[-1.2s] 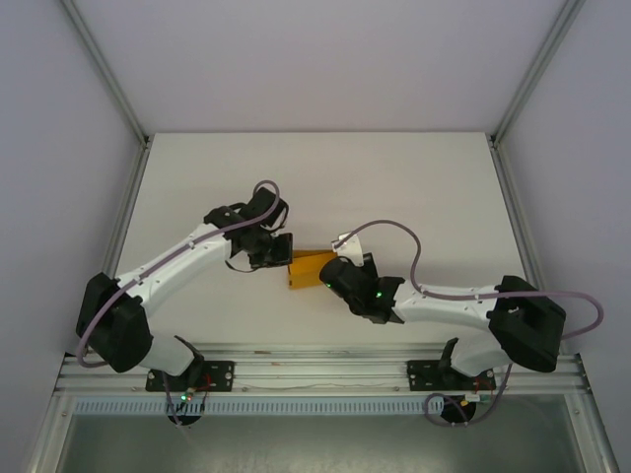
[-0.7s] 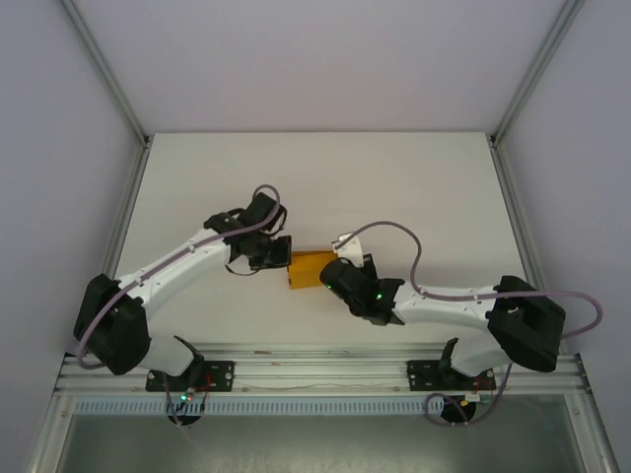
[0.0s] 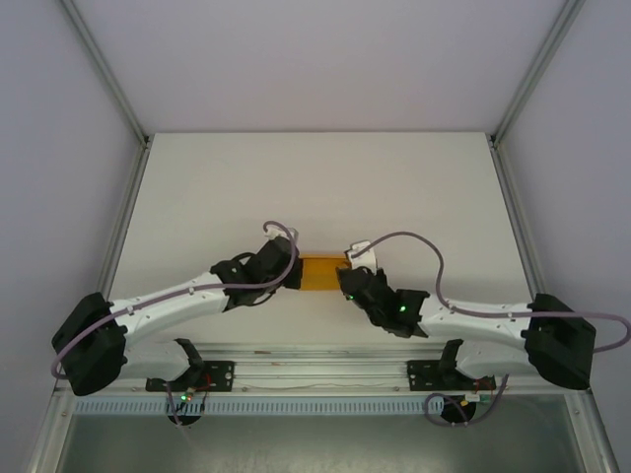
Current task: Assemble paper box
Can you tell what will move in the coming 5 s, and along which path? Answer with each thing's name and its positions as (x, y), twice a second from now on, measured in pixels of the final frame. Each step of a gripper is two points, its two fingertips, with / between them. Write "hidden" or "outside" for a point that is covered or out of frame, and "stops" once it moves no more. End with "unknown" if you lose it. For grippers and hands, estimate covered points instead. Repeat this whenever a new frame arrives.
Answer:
orange paper box: (325, 273) (328, 272) (327, 273) (326, 273) (326, 274) (327, 274) (329, 274) (327, 277) (327, 277) (328, 276) (331, 257)
robot's left gripper: (299, 265)/(300, 265) (300, 265)/(301, 265) (300, 266)/(300, 266) (293, 261)/(314, 269) (285, 253)/(305, 257) (295, 266)/(303, 267) (299, 265)/(307, 266) (291, 243)/(325, 249) (225, 214)/(261, 208) (203, 224)/(239, 216) (204, 225)/(240, 217)
robot's right gripper: (337, 268)/(352, 261) (348, 253)/(372, 245) (349, 256)/(366, 251) (348, 261)/(364, 258) (348, 261)/(364, 258) (348, 261)/(358, 259) (351, 261)/(354, 259) (340, 259)/(363, 250) (323, 291)/(325, 251) (323, 287)/(313, 258) (322, 270)/(318, 257)

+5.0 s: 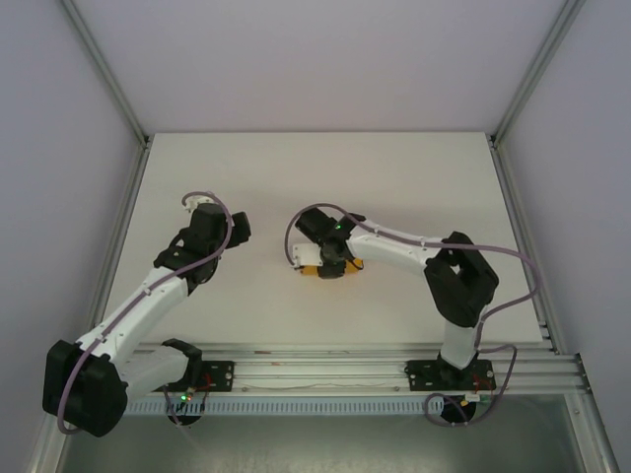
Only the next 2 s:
robot's left gripper: (204, 225)/(240, 217) (203, 225)/(239, 217) (204, 220)/(241, 212) (175, 218)/(211, 209) (169, 227)/(204, 217)
robot's right gripper: (322, 271)/(318, 258) (324, 245)/(320, 223) (329, 274)/(324, 239) (376, 224)/(406, 201) (424, 223)/(459, 225)

